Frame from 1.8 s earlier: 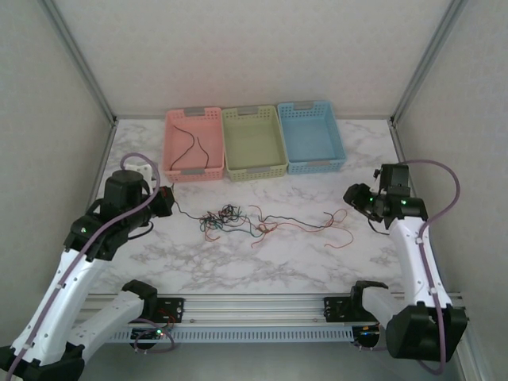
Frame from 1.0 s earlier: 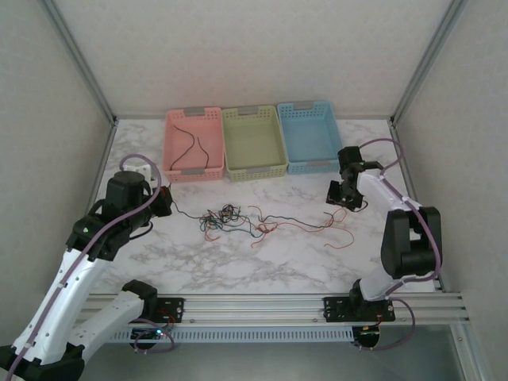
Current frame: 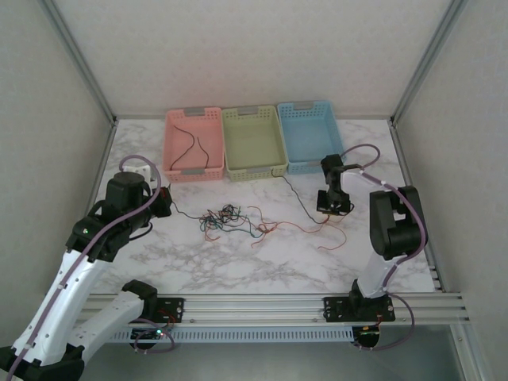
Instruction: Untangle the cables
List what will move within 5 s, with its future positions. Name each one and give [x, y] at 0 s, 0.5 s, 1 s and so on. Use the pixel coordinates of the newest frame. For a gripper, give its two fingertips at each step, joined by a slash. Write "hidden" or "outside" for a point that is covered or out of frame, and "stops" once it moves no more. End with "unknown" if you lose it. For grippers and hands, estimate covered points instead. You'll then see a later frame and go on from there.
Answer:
wavy black cable: [302, 200] [299, 201] [298, 202] [296, 202] [287, 176] [268, 172] [237, 141] [209, 133] [203, 142] stops
robot's right gripper: [330, 213]/[330, 213] [331, 194]/[331, 194] [293, 202]/[305, 201] [296, 201]/[296, 201] [283, 172]/[283, 172] [267, 169]/[267, 169] [241, 135]/[241, 135] [203, 123]/[203, 123] [199, 129]/[209, 132] [243, 158]/[252, 157] [240, 208]/[250, 207]

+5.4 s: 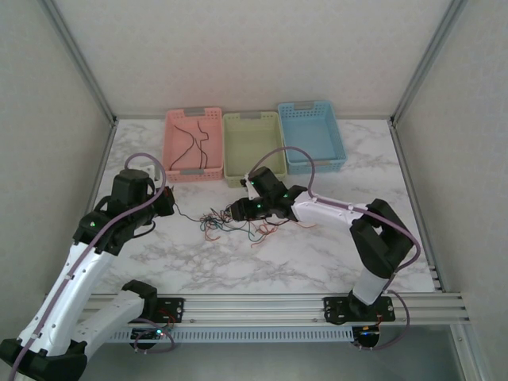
green cable: [231, 219] [235, 218] [276, 205] [299, 199] [297, 202] [292, 210] [291, 211] [291, 211] [293, 211] [303, 199] [316, 199]
tangle of red, black and green cables: [240, 221] [242, 221] [263, 215] [279, 211] [286, 210] [282, 215] [282, 216] [282, 216] [281, 217] [278, 218] [272, 220]
short bent black cable: [228, 214] [231, 214] [273, 202] [297, 197] [295, 200] [293, 211] [292, 214] [292, 214] [293, 215] [292, 216] [296, 219]
robot's left gripper: [167, 192]/[167, 192] [165, 191]/[165, 191] [156, 191]/[156, 191] [114, 191]/[114, 191] [178, 197]/[186, 195] [243, 207]/[261, 214] [254, 204]/[273, 215] [253, 205]/[271, 218] [257, 210]/[257, 210] [226, 215]/[227, 215] [193, 213]/[194, 213]
robot's right gripper: [233, 214]/[242, 213] [240, 214]/[240, 214] [270, 203]/[270, 203] [341, 201]/[341, 201] [310, 199]/[310, 199] [298, 205]/[298, 205] [300, 206]/[300, 206] [300, 207]/[300, 207] [302, 207]/[302, 207] [328, 195]/[328, 195] [358, 198]/[358, 198]

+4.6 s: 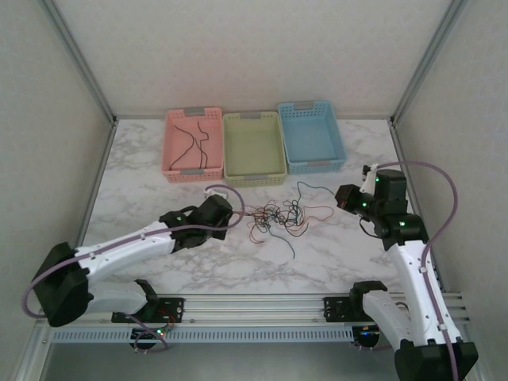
green cable: [306, 196] [319, 199] [328, 206] [331, 212] [335, 214] [323, 209] [304, 203] [298, 204] [298, 204] [300, 203] [305, 202]
tangle of red, black and green cables: [277, 218] [271, 220] [256, 221] [247, 221] [236, 228] [238, 237] [243, 237] [241, 240] [238, 243] stops
short bent black cable: [291, 217] [298, 220] [299, 219] [301, 219] [307, 225] [304, 228] [300, 229] [294, 236] stops
robot's left gripper: [218, 215]/[218, 215] [188, 212]/[188, 212] [153, 199]/[154, 199] [125, 194]/[125, 194] [92, 193]/[92, 193] [153, 190]/[153, 189] [193, 204]/[193, 204] [212, 206]/[231, 208] [257, 206]/[277, 216] [266, 207]/[283, 220] [269, 215]/[287, 227]
robot's right gripper: [338, 192]/[338, 192] [361, 201]/[361, 201] [378, 210]/[378, 210] [382, 217]/[382, 217] [384, 219]/[384, 219] [361, 198]/[361, 198] [327, 163]/[327, 163] [315, 163]/[315, 163] [322, 171]/[322, 171] [334, 177]/[334, 177] [337, 185]/[337, 185]

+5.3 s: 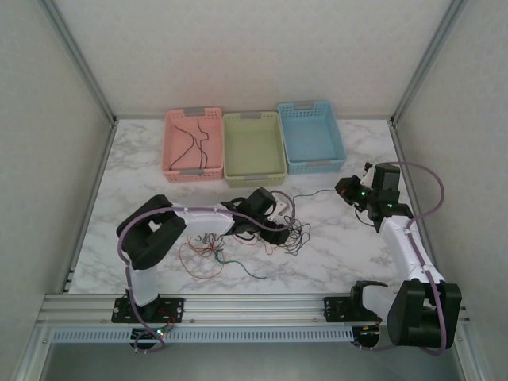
green cable: [306, 202] [304, 202] [304, 207] [303, 208] [303, 207] [304, 199] [310, 199] [316, 201] [321, 205] [321, 203] [314, 189]
tangle of red, black and green cables: [236, 244] [232, 248] [223, 249] [214, 247] [211, 247] [211, 247] [213, 247] [213, 247] [210, 244] [208, 241] [210, 244]
short bent black cable: [294, 237] [292, 237] [277, 231] [257, 228] [253, 226] [257, 224] [268, 219] [273, 216] [274, 215] [276, 214] [278, 216]
robot's left gripper: [274, 223]/[288, 233] [277, 225]/[277, 226] [249, 210]/[250, 210] [217, 195]/[217, 195] [208, 201]/[229, 202] [226, 222]/[247, 227] [247, 217]/[267, 224] [246, 219]/[247, 219] [203, 195]/[203, 195] [184, 194]/[184, 194] [204, 201]/[221, 201]
robot's right gripper: [337, 185]/[337, 185] [340, 186]/[340, 186] [354, 191]/[354, 191] [357, 201]/[357, 201] [361, 197]/[361, 197] [365, 174]/[365, 174] [368, 180]/[368, 180] [376, 184]/[376, 184] [394, 183]/[394, 183] [387, 182]/[387, 182] [357, 142]/[357, 142]

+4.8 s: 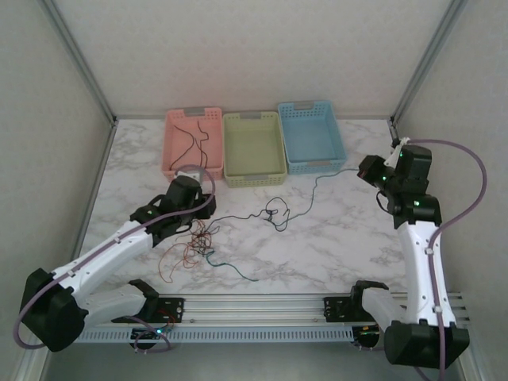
green cable: [314, 194] [313, 181] [316, 202] [320, 219] [322, 220] [323, 222] [317, 219] [313, 217] [317, 217] [329, 206] [300, 161]
tangle of red, black and green cables: [209, 243] [212, 247] [212, 247] [212, 247] [212, 247] [211, 247] [209, 248] [207, 248] [207, 249] [206, 252] [206, 254]
short bent black cable: [276, 214] [280, 217] [282, 224] [282, 230] [281, 230] [278, 228] [270, 220] [263, 214] [263, 213] [266, 209] [268, 211]
robot's left gripper: [199, 198]/[210, 197] [205, 200]/[225, 200] [212, 201]/[232, 202] [252, 206]/[272, 213] [287, 211]/[304, 218] [286, 210]/[287, 211] [258, 188]/[262, 189] [251, 196]/[267, 197] [254, 203]/[271, 203] [256, 204]/[256, 204] [245, 201]/[245, 201]
robot's right gripper: [365, 161]/[365, 161] [365, 132]/[365, 132] [351, 153]/[351, 153] [378, 170]/[378, 170] [382, 171]/[382, 171] [382, 177]/[382, 177] [376, 180]/[376, 180] [374, 182]/[374, 182] [375, 180]/[375, 180] [388, 168]/[388, 168] [363, 120]/[363, 120]

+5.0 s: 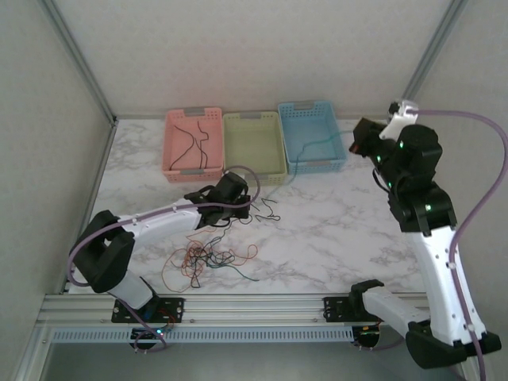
green cable: [300, 161] [275, 148] [252, 139] [238, 150] stops
tangle of red, black and green cables: [206, 254] [205, 255] [204, 256] [204, 256] [204, 256] [203, 256] [203, 256] [201, 260] [198, 263] stops
robot's left gripper: [245, 201]/[245, 201] [239, 196]/[239, 196] [233, 197]/[233, 197] [229, 198]/[229, 198] [228, 198]/[228, 198] [228, 195]/[228, 195] [227, 196]/[228, 196] [223, 178]/[223, 178] [206, 189]/[206, 189] [172, 207]/[172, 207] [171, 204]/[171, 204]
robot's right gripper: [362, 118]/[362, 118] [336, 63]/[336, 63] [279, 97]/[279, 97] [259, 127]/[259, 127] [256, 135]/[256, 135] [252, 120]/[268, 120] [273, 124]/[290, 124] [286, 176]/[302, 177] [265, 177]/[279, 180] [210, 188]/[223, 193] [209, 184]/[218, 188]

